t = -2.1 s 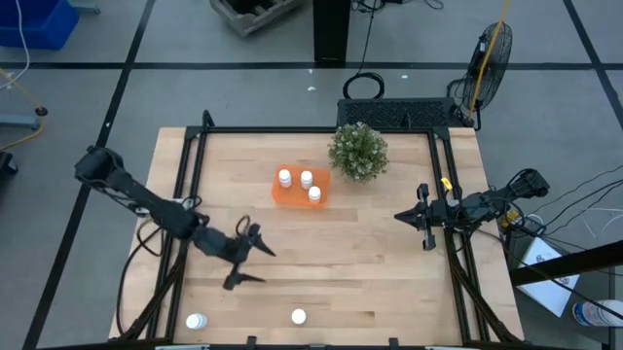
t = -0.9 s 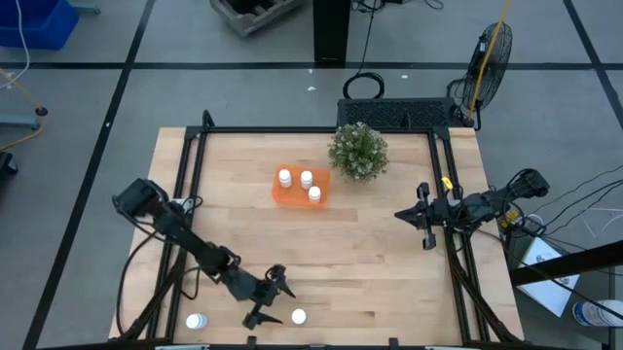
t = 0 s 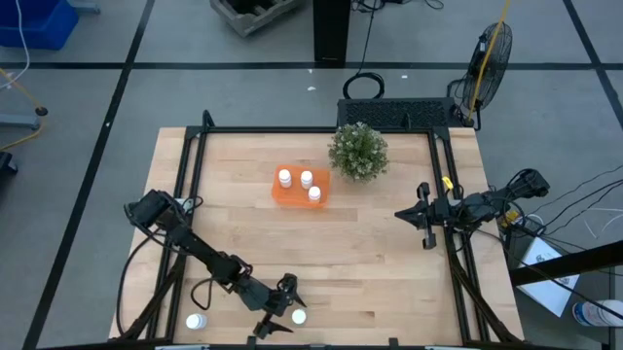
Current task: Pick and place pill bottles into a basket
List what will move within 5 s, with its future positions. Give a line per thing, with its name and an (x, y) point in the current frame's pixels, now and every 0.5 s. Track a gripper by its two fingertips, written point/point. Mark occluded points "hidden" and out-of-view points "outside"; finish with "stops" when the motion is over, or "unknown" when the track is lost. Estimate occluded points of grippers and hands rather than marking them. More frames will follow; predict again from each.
white pill bottle: (299, 316) (299, 316) (299, 316) (299, 316) (300, 316) (302, 306) (305, 286) (310, 252) (304, 204) (297, 176) (291, 175)
robot's left gripper: (306, 307)/(294, 331) (308, 304)/(296, 329) (309, 307)/(298, 331) (308, 311)/(300, 327) (308, 314)/(302, 325) (307, 306)/(302, 317) (315, 286)/(312, 297) (320, 250)/(317, 261) (307, 192)/(308, 203) (300, 162)/(303, 171) (295, 167)/(298, 176)

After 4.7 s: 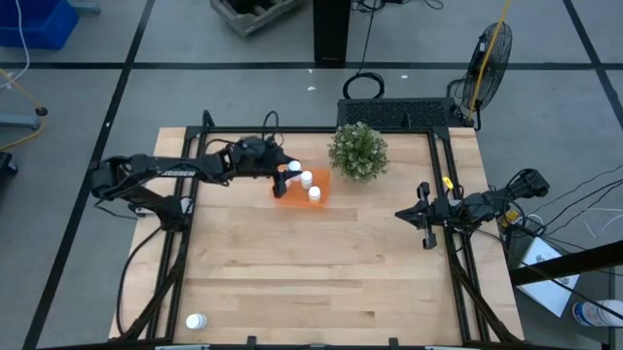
white pill bottle: (294, 170) (289, 179) (290, 183) (294, 190) (297, 194) stops
robot's left gripper: (298, 162)/(301, 171) (293, 170)/(295, 179) (292, 174)/(294, 184) (298, 178)/(300, 188) (302, 180)/(303, 185) (303, 195)/(303, 202) (287, 253)/(276, 272) (248, 313)/(226, 324) (228, 320)/(205, 329) (214, 320)/(192, 323) (204, 321)/(183, 324)

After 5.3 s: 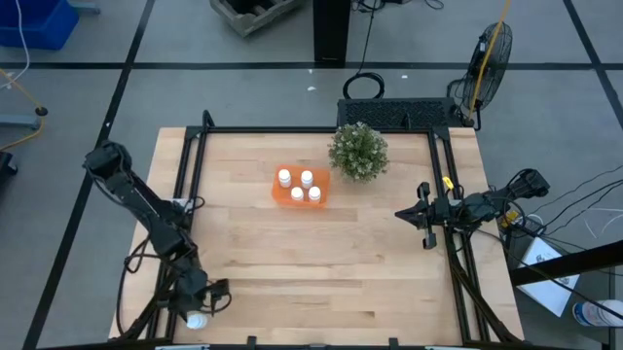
white pill bottle: (197, 321) (197, 321) (197, 321) (193, 334) (194, 334) (194, 334) (196, 334) (197, 334) (214, 329) (241, 314) (260, 299)
robot's left gripper: (208, 317)/(183, 323) (206, 317)/(178, 315) (207, 324)/(179, 321) (214, 326)/(186, 325) (206, 334)/(179, 330) (205, 339)/(178, 335) (205, 342)/(183, 341) (202, 342)/(189, 341) (222, 335)/(209, 337) (250, 318)/(238, 323) (268, 301)/(258, 310)

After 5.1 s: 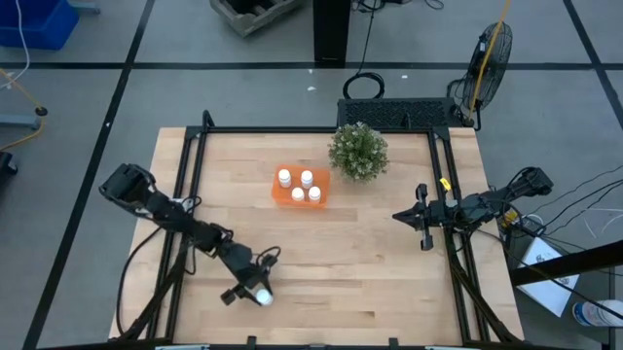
white pill bottle: (264, 297) (280, 281) (287, 274) (292, 269) (294, 278) (296, 294) (302, 302) (308, 310) (312, 317) stops
robot's left gripper: (272, 297)/(262, 306) (288, 277)/(282, 288) (295, 261)/(291, 272) (294, 267)/(294, 268) (294, 255)/(293, 263) (293, 270)/(291, 288) (301, 289)/(299, 315) (298, 285)/(293, 307) (305, 287)/(297, 309) (311, 302)/(300, 323) (317, 303)/(306, 322)

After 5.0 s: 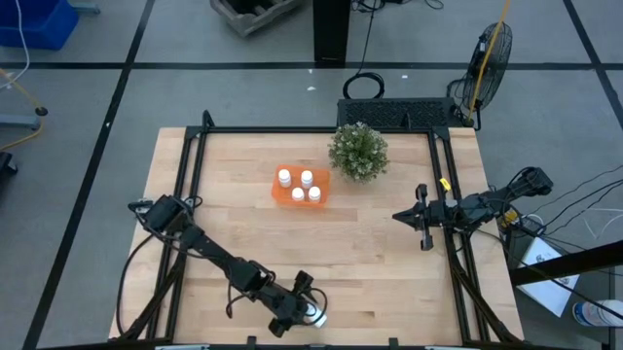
white pill bottle: (315, 315) (318, 311) (322, 303) (321, 276) (320, 248) (318, 239) (317, 235) (318, 232) (322, 233) (326, 233) (327, 231)
robot's left gripper: (317, 303)/(306, 322) (320, 303)/(312, 317) (323, 294)/(318, 305) (321, 275)/(317, 287) (318, 238)/(315, 251) (320, 225)/(318, 237) (318, 226)/(317, 238) (314, 225)/(314, 238) (315, 226)/(314, 238) (315, 226)/(313, 242) (299, 226)/(296, 243)
robot's right gripper: (393, 216)/(393, 216) (393, 216)/(393, 216) (393, 216)/(393, 216) (393, 215)/(393, 215) (419, 204)/(419, 204) (391, 214)/(391, 212) (347, 235)/(348, 216) (320, 240)/(322, 219) (318, 240)/(317, 229) (321, 243)/(321, 233) (330, 240)/(328, 230)

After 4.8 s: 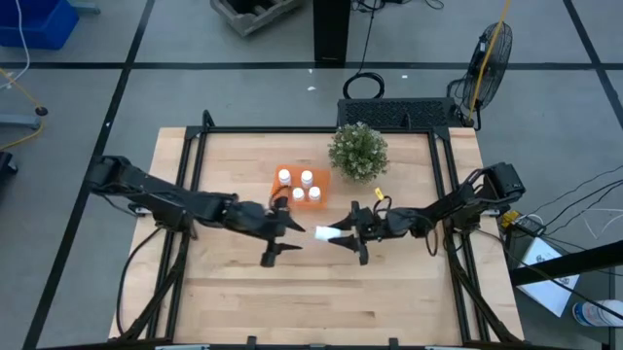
white pill bottle: (328, 233) (326, 227) (313, 216) (303, 219) (302, 222) (301, 225) (295, 217) (282, 192) (277, 180) (276, 179) (280, 186)
robot's left gripper: (305, 230)/(302, 246) (290, 211)/(288, 226) (298, 211)/(295, 227) (305, 208)/(304, 224) (306, 212)/(305, 227) (306, 216)/(305, 228) (299, 214)/(299, 226) (285, 184)/(289, 195) (280, 175)/(284, 184) (279, 172)/(283, 181) (285, 181)/(288, 190)
robot's right gripper: (328, 238)/(327, 229) (328, 233)/(327, 221) (316, 221)/(316, 209) (305, 225)/(305, 214) (304, 228)/(304, 217) (304, 229)/(305, 218) (316, 242)/(317, 219) (335, 241)/(335, 218) stops

